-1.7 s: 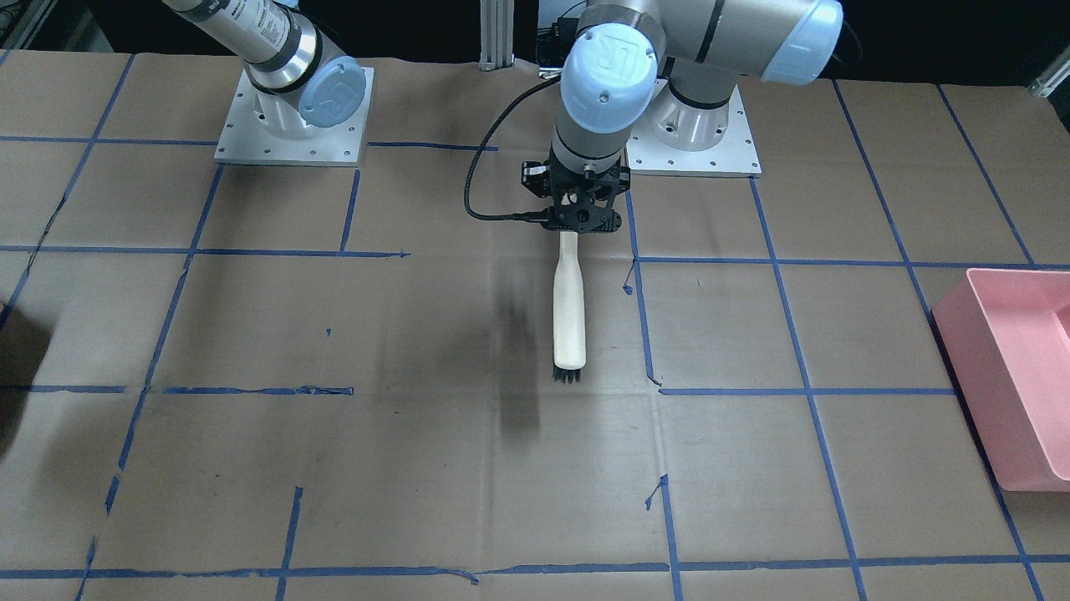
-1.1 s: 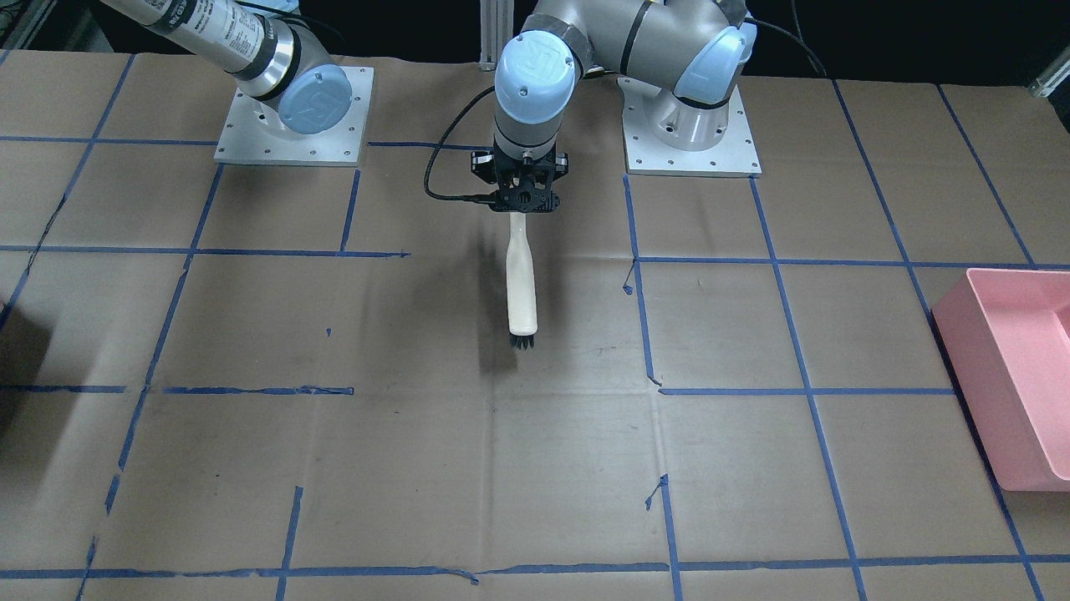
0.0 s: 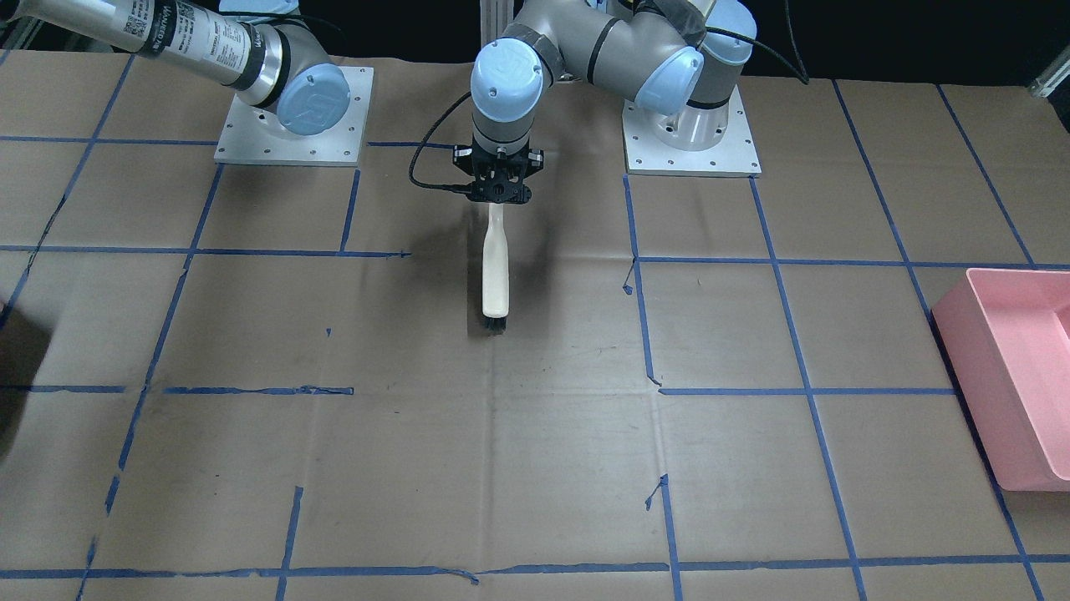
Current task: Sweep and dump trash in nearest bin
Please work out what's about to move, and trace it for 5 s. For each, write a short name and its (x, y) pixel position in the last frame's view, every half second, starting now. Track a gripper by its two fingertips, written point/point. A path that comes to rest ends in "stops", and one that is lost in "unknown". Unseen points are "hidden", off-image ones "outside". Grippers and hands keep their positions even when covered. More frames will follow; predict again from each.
robot's left gripper: (503, 178)/(488, 177) (502, 181)/(487, 180) (503, 185)/(488, 184) (507, 185)/(491, 185) (510, 189)/(486, 187) (515, 198)/(474, 194) (579, 210)/(523, 199) (688, 188)/(615, 178) (742, 180)/(666, 175) (752, 182)/(675, 179) (753, 184)/(675, 181)

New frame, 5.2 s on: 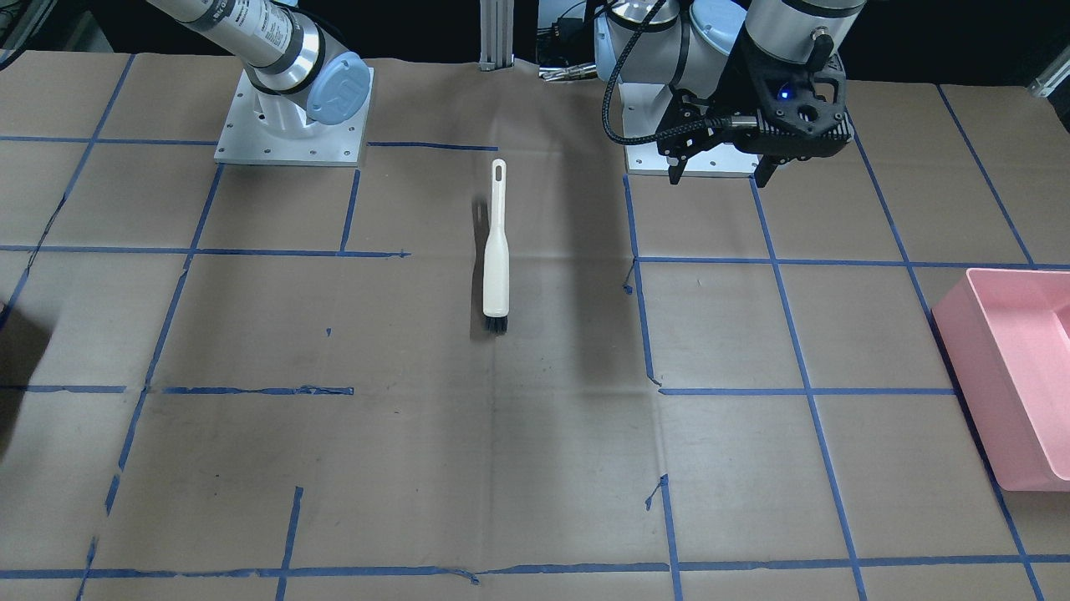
white dustpan: hidden hidden hidden hidden hidden (0, 381) (51, 393) (142, 416) (233, 439) (329, 444) (423, 450)
robot's right gripper: outside outside outside outside outside outside outside (79, 339)/(45, 353) (221, 338)/(189, 348) (341, 338)/(314, 343) (422, 352)/(396, 355)

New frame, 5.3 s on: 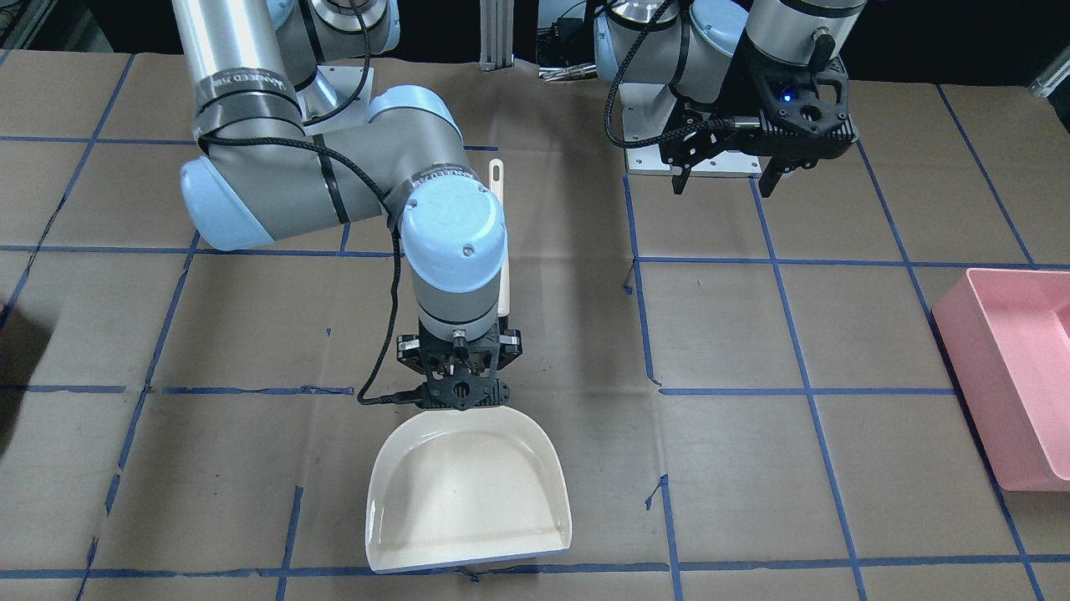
white dustpan: (468, 467) (473, 476) (477, 484) (482, 490) (486, 485) stops
robot's right gripper: (472, 372)/(447, 373) (498, 383)/(475, 384) (493, 399)/(470, 400) (496, 400)/(473, 401) (496, 398)/(473, 398) (510, 397)/(447, 398) (454, 387)/(382, 384) (365, 340)/(284, 338) (267, 265)/(179, 264) (259, 196)/(171, 194) (262, 186)/(174, 185)

